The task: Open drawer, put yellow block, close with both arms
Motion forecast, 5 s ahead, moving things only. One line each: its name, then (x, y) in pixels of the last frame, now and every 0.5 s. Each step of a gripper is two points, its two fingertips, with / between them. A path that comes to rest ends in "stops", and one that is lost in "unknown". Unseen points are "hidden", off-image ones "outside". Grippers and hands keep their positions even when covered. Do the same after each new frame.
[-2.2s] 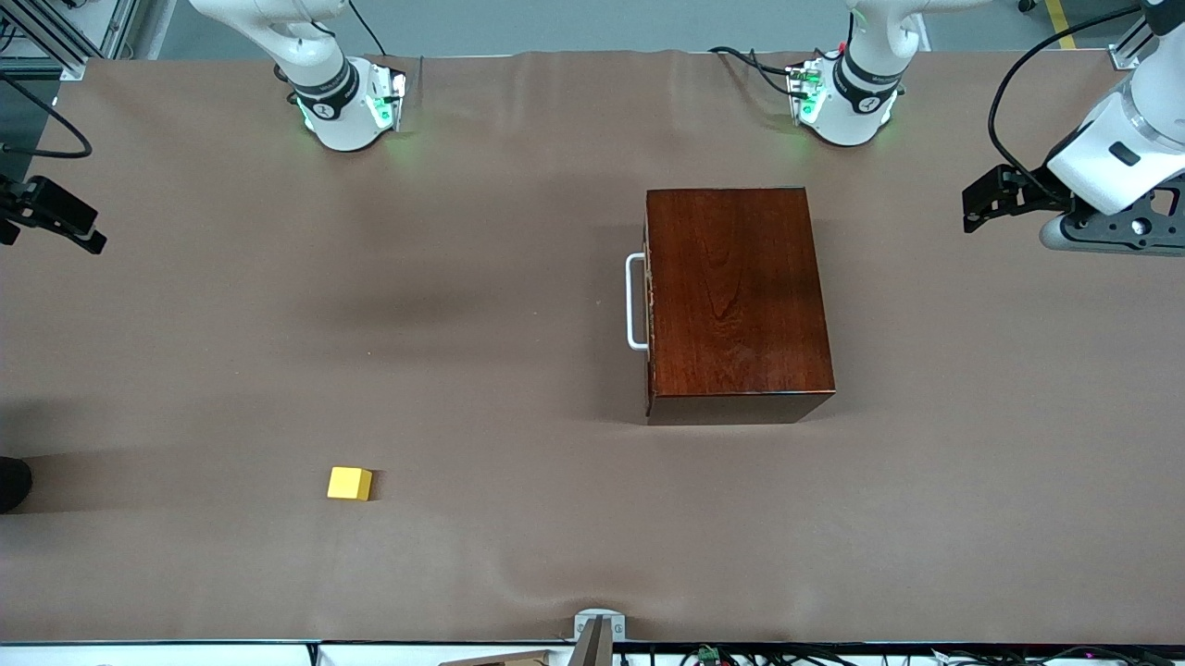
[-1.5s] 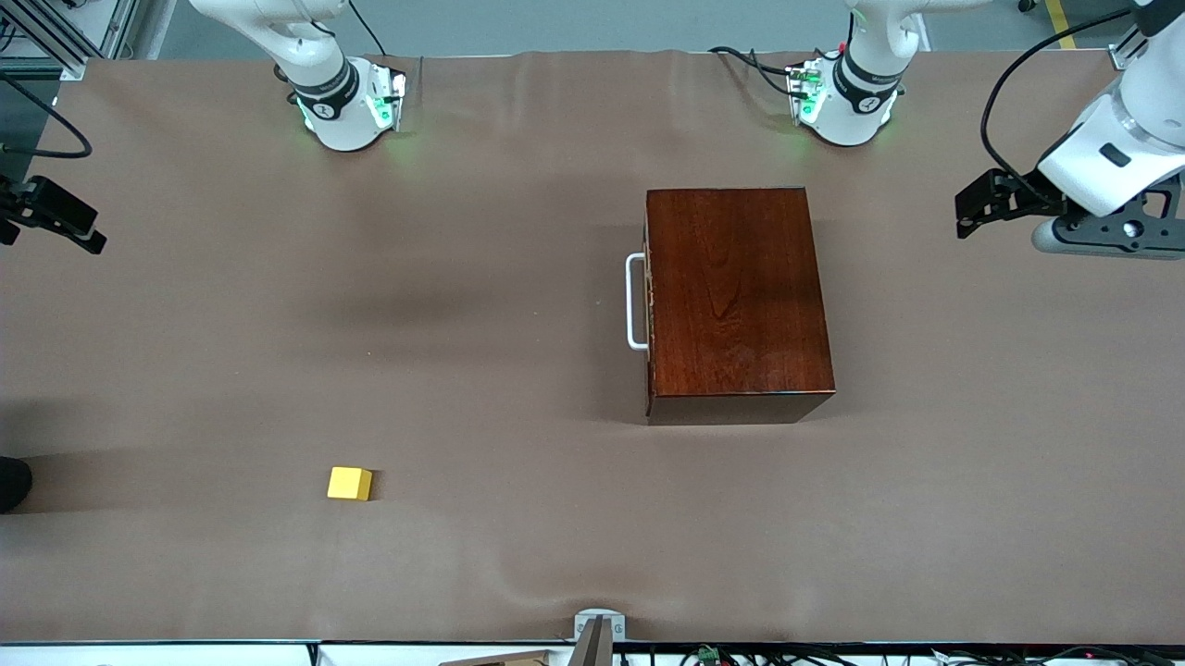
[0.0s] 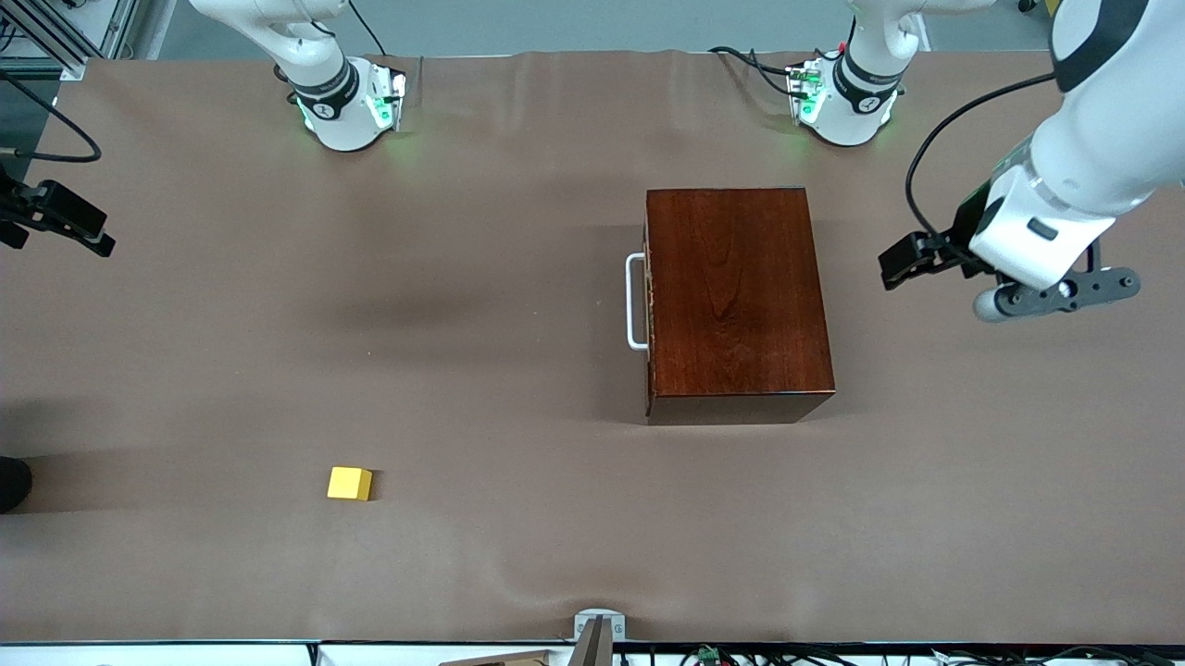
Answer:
robot's left gripper: (889, 282)/(961, 271) (871, 292)/(939, 275) (845, 294)/(910, 269) (810, 319)/(868, 285) (700, 293)/(763, 271) (631, 295)/(694, 284) (586, 310)/(646, 304) (566, 306)/(624, 302) (560, 311)/(616, 308) (557, 307)/(612, 304) (568, 302)/(621, 300)

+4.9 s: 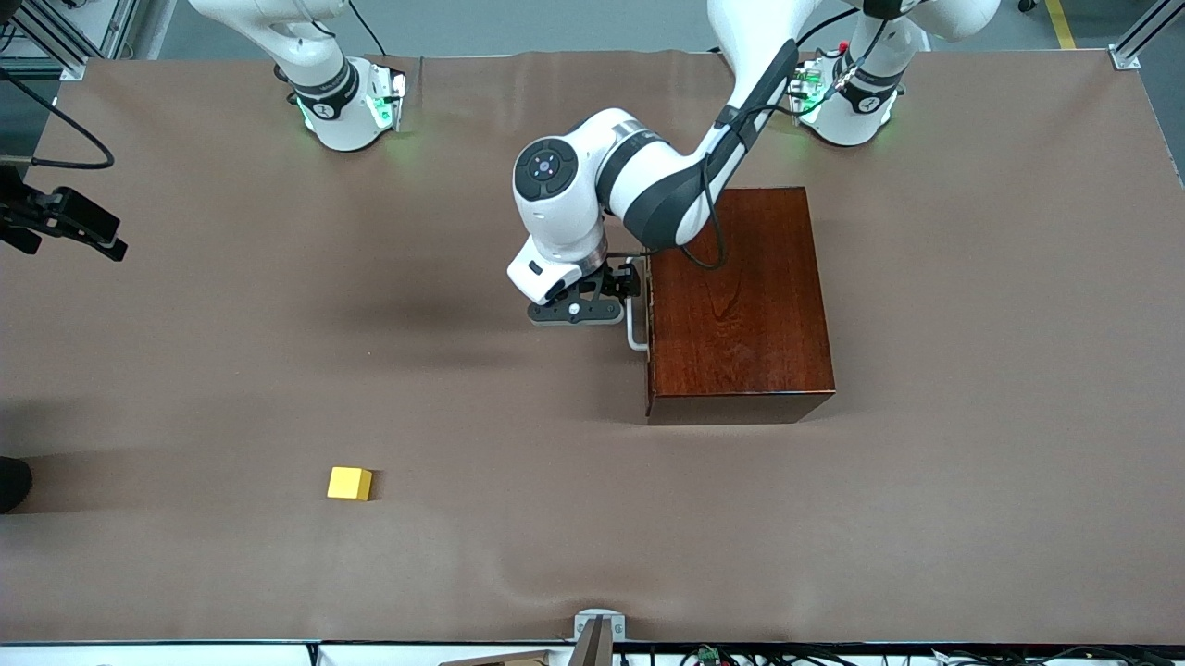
wooden drawer with white handle: (717, 303) (717, 303) (717, 303) (717, 303) (713, 303) (704, 303) (694, 303) (683, 303) (663, 303) (622, 303) (618, 303)
robot's left gripper: (565, 303)/(619, 301) (573, 302)/(626, 301) (581, 299)/(632, 298) (582, 299)/(632, 298) (577, 306)/(627, 298) (562, 311)/(612, 304) (548, 313)/(600, 307) (543, 313)/(594, 307) (521, 313)/(573, 308) (484, 306)/(537, 305) (459, 299)/(514, 298)

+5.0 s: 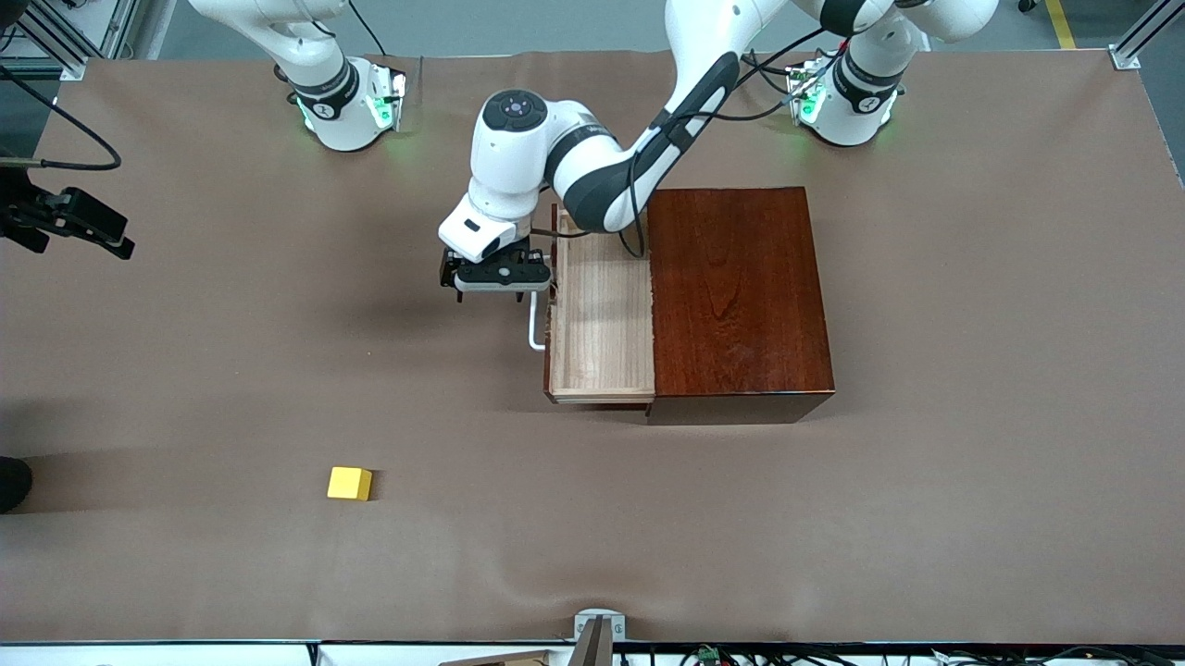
yellow block: (350, 483) (350, 483) (350, 483) (350, 483) (350, 483) (350, 483) (350, 483) (350, 483) (350, 483) (347, 483) (323, 457)
robot's left gripper: (460, 299)/(515, 298) (472, 317)/(532, 310) (534, 306)/(595, 295) (646, 305)/(710, 298) (781, 332)/(846, 327) (903, 337)/(969, 333) (970, 327)/(1033, 324) (961, 309)/(1023, 307) (997, 276)/(1067, 275) (1017, 252)/(1091, 252) (1015, 255)/(1089, 255)
robot's right gripper: (47, 245)/(126, 252) (47, 245)/(126, 252) (47, 245)/(126, 252) (96, 287)/(173, 288) (204, 344)/(276, 337) (256, 424)/(323, 423) (308, 467)/(366, 469) (293, 482)/(347, 484) (318, 478)/(369, 479) (336, 481)/(370, 481) (309, 458)/(342, 458)

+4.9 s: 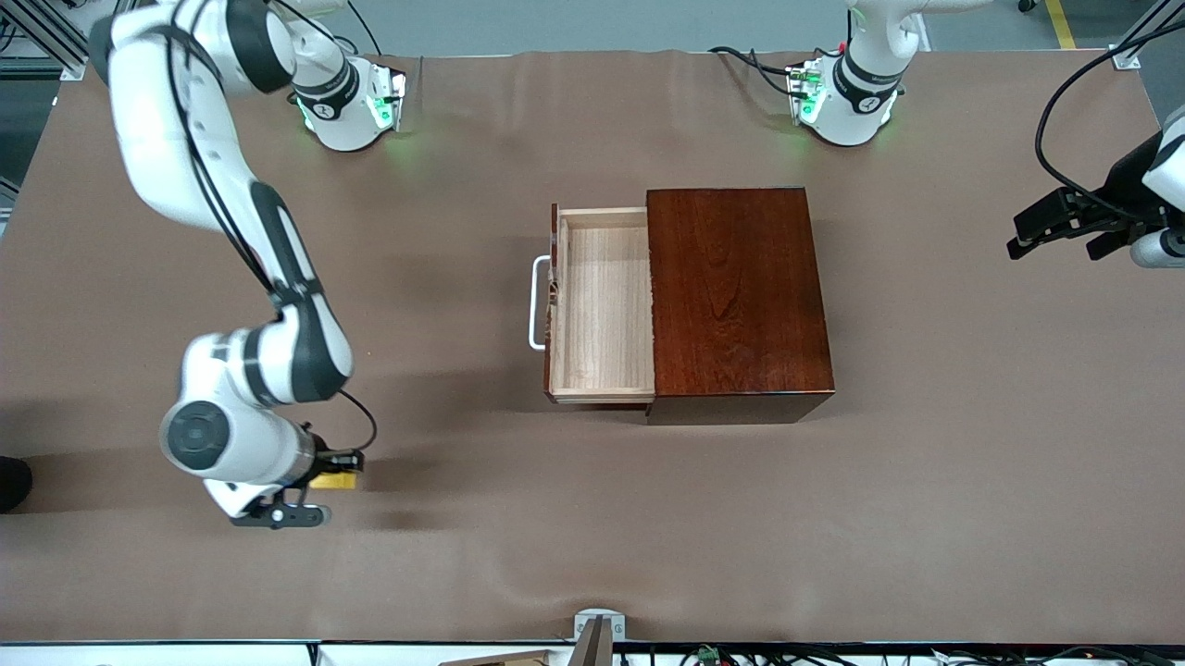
yellow block: (333, 474) (280, 383) (476, 319) (586, 310) (601, 337) (610, 339) stops
robot's left gripper: (1014, 253)/(1088, 253) (1012, 255)/(1087, 257) (1012, 258)/(1086, 259) (1014, 259)/(1088, 259) (1014, 259)/(1088, 259) (1013, 259)/(1088, 259) (1013, 259)/(1087, 259) (1000, 258)/(1075, 260) (987, 255)/(1062, 258) stops
robot's right gripper: (321, 469)/(353, 469) (269, 374)/(309, 373) (471, 309)/(509, 315) (567, 325)/(602, 330) (578, 349)/(610, 352) (592, 339)/(624, 342) (570, 326)/(625, 332) (449, 288)/(517, 296) (250, 262)/(327, 264) (64, 249)/(145, 246) (38, 248)/(122, 246)

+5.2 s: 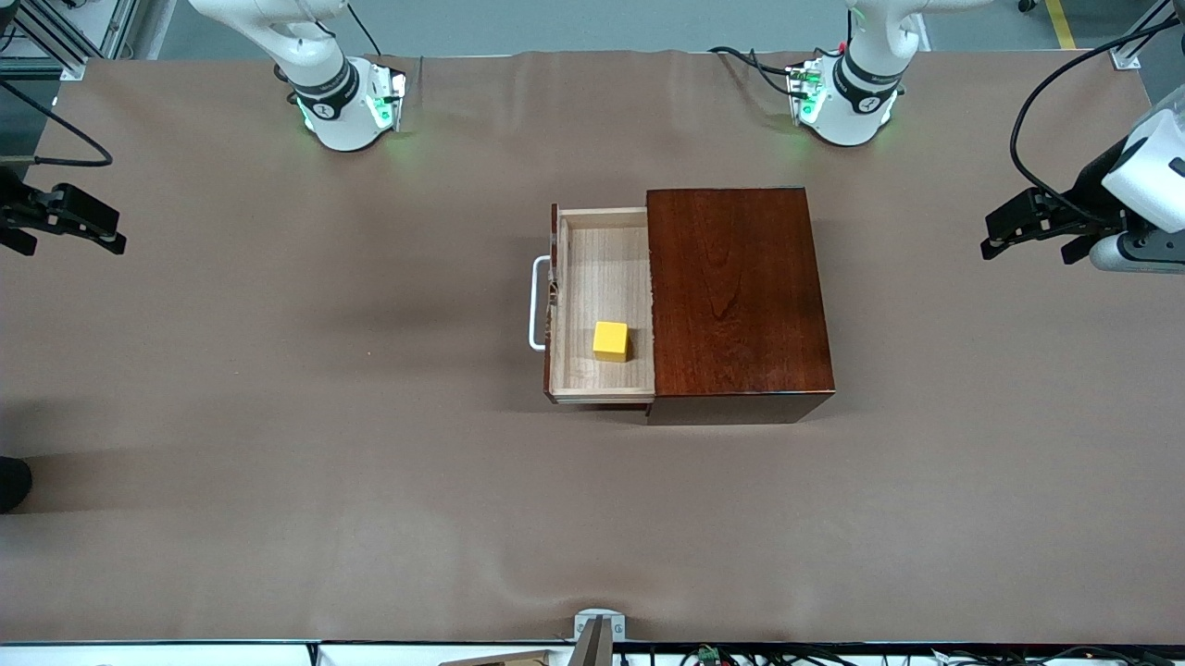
robot's left gripper: (987, 254)/(1062, 257) (973, 259)/(1046, 263) (937, 262)/(1006, 254) (854, 261)/(916, 239) (745, 237)/(799, 201) (642, 260)/(685, 215) (561, 275)/(591, 228) (538, 307)/(547, 258) (531, 306)/(530, 258) (528, 308)/(532, 259) (538, 321)/(541, 272)

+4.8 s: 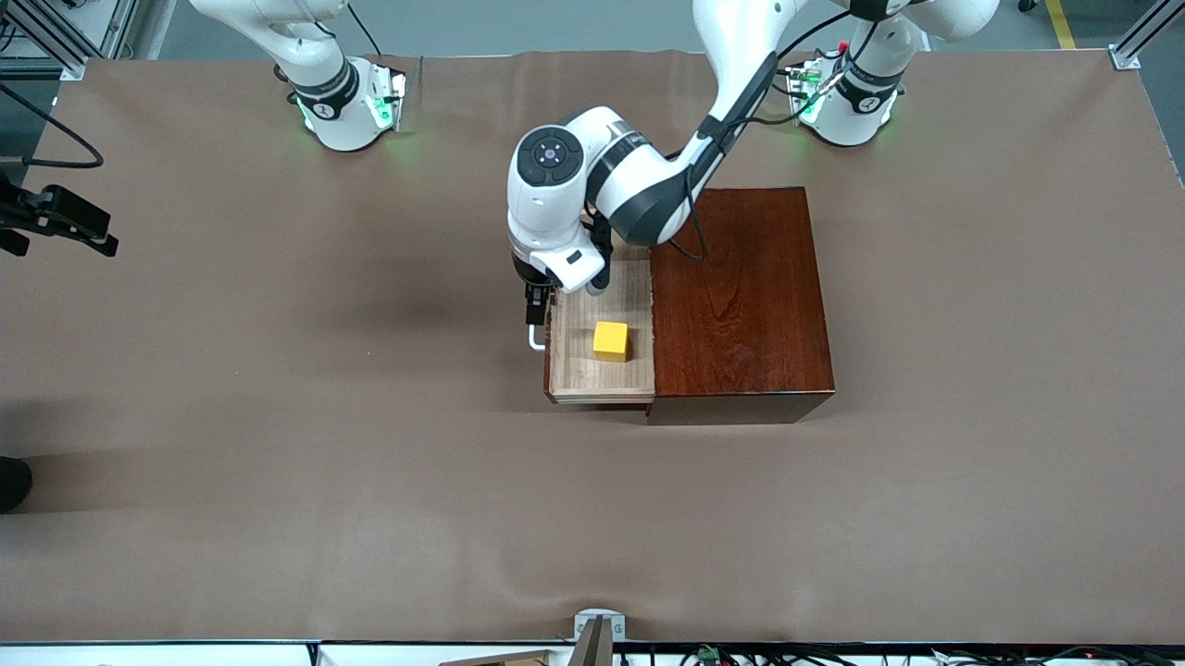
wooden drawer with white handle: (618, 303) (618, 303) (624, 303) (656, 303) (686, 303) (713, 303) stops
yellow block: (611, 340) (611, 340) (617, 340) (646, 340) (663, 340) hidden hidden hidden hidden hidden hidden
robot's left gripper: (534, 316)/(537, 267) (539, 322)/(541, 273) (544, 324)/(546, 274) (566, 324)/(570, 275) (616, 326)/(616, 276) (644, 325)/(641, 274) (644, 324)/(641, 273) (655, 331)/(648, 276) (725, 366)/(718, 306) (788, 365)/(787, 304) (870, 349)/(877, 289)

